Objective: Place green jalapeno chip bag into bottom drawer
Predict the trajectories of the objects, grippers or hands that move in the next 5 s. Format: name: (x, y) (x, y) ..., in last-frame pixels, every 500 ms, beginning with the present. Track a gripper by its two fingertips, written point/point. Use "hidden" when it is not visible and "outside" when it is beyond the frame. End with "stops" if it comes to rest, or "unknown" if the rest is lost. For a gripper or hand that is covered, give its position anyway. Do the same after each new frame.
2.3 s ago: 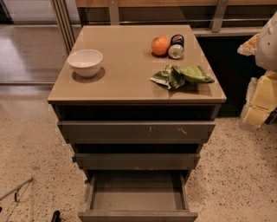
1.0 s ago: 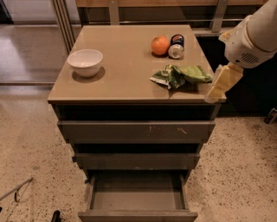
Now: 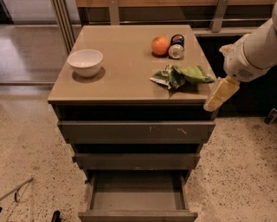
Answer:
green jalapeno chip bag: (182, 77) (182, 77) (182, 77) (181, 77) (180, 78) (181, 79) (180, 85) (179, 95) (183, 125) (182, 141) (180, 151)
robot gripper: (208, 108)/(220, 50) (201, 105)/(215, 53) (197, 97)/(208, 59) (194, 92)/(203, 69) (196, 84)/(199, 78) (197, 84)/(200, 79) (198, 90)/(201, 84) (200, 101)/(203, 94) (195, 131)/(198, 124) (189, 144)/(192, 138) (187, 152)/(190, 146)

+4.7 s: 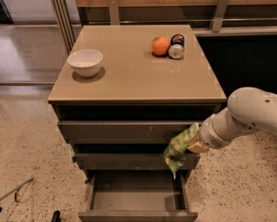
green jalapeno chip bag: (182, 147) (178, 157) (173, 173) (168, 176) (165, 185) (162, 195) (161, 199) (159, 202) (158, 201) (157, 196) (156, 195)
robot gripper: (187, 148)/(190, 142) (186, 155)/(188, 150) (181, 166)/(183, 161) (176, 175)/(177, 169) (172, 181)/(173, 176) (168, 187)/(169, 183) (167, 189)/(168, 185) (166, 190)/(167, 185) (165, 189)/(166, 185) (165, 187)/(167, 183) (165, 186)/(167, 183)

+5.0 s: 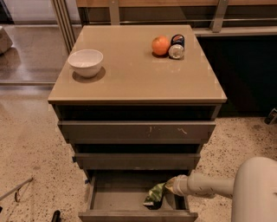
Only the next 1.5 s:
robot gripper: (165, 186)/(167, 183) (164, 192)/(171, 179) (163, 198)/(174, 175) (162, 202)/(177, 172)

